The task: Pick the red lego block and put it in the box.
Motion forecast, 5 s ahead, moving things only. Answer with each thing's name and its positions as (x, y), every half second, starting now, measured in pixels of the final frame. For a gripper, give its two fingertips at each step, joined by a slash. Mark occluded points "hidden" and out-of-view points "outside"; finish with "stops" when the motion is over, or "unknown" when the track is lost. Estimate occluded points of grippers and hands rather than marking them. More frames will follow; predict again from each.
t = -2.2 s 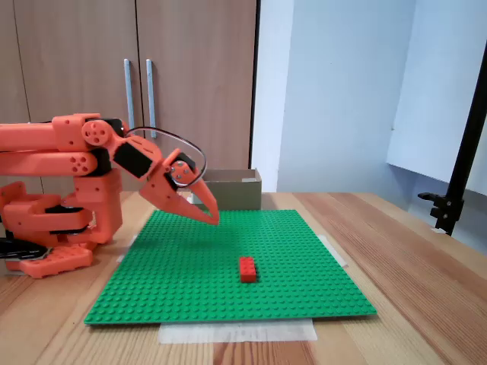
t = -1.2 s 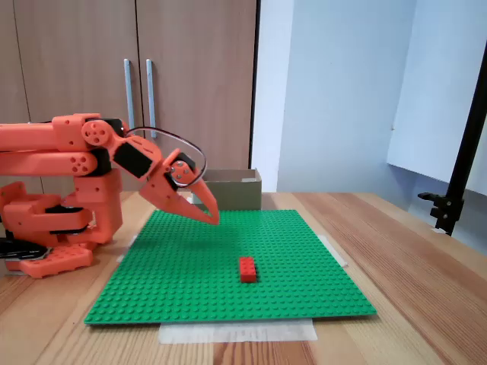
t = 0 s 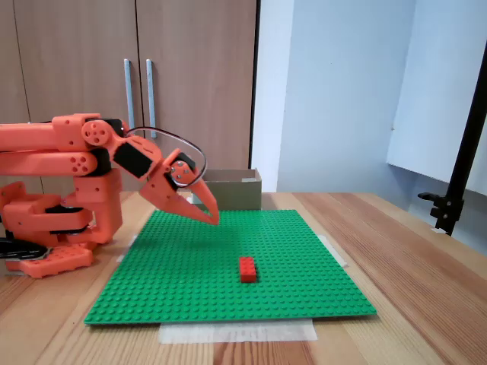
gripper: (206, 247)/(206, 247) (206, 247)/(206, 247) (206, 247)/(206, 247) (206, 247)/(206, 247) (206, 247)/(206, 247) (206, 248)/(206, 248) (210, 238)/(210, 238) (220, 217)/(220, 217) (246, 193)/(246, 193) (248, 202)/(248, 202) (242, 219)/(250, 219)

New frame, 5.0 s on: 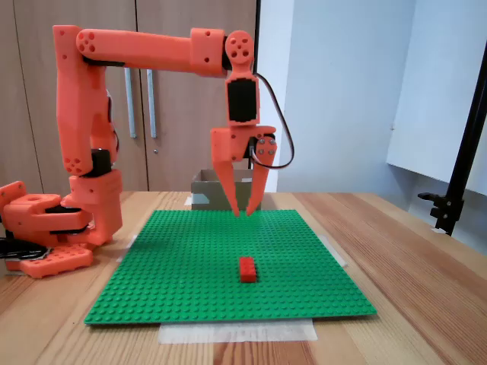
gripper: (242, 219)/(250, 219) (237, 230)/(269, 230) (228, 251)/(269, 254) (233, 261)/(274, 263) (234, 270)/(275, 270) (233, 271)/(273, 271) (232, 274)/(264, 274) (235, 275)/(260, 275) (238, 275)/(259, 275) (243, 274)/(260, 274) (243, 273)/(254, 273)

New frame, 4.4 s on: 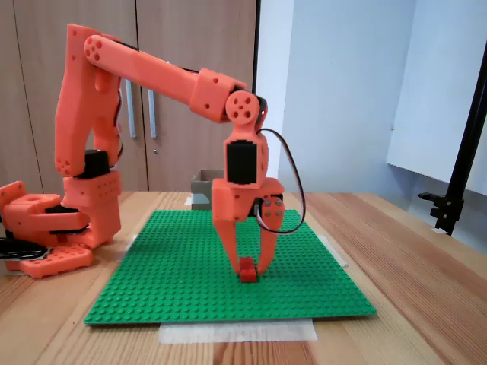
red lego block: (247, 269) (248, 262) (249, 255) (253, 230) (262, 178) (257, 151) (241, 149) (223, 154) (221, 162) (223, 167) (226, 165)
gripper: (243, 276)/(260, 275) (243, 274)/(255, 273) (241, 273)/(253, 273) (250, 239)/(262, 238) (260, 184)/(270, 180) (258, 153)/(265, 149) (229, 146)/(234, 142) (220, 157)/(225, 154) (221, 165)/(225, 162) (223, 170)/(227, 167) (224, 170)/(228, 167)

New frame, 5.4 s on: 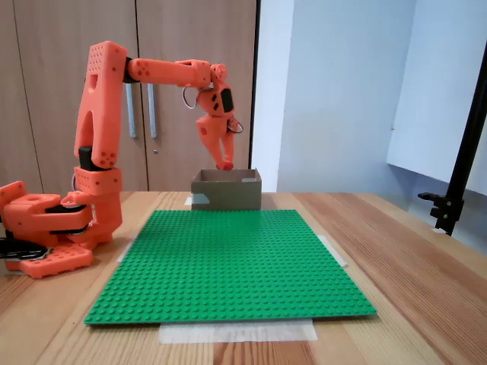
gripper: (224, 170)/(229, 167) (224, 170)/(231, 166) (221, 156)/(225, 153) (223, 143)/(223, 143) (222, 141)/(222, 141) (226, 171)/(226, 171) (219, 214)/(219, 214) (212, 236)/(212, 236) (206, 245)/(207, 245) (204, 249)/(204, 249) (204, 249)/(204, 249)

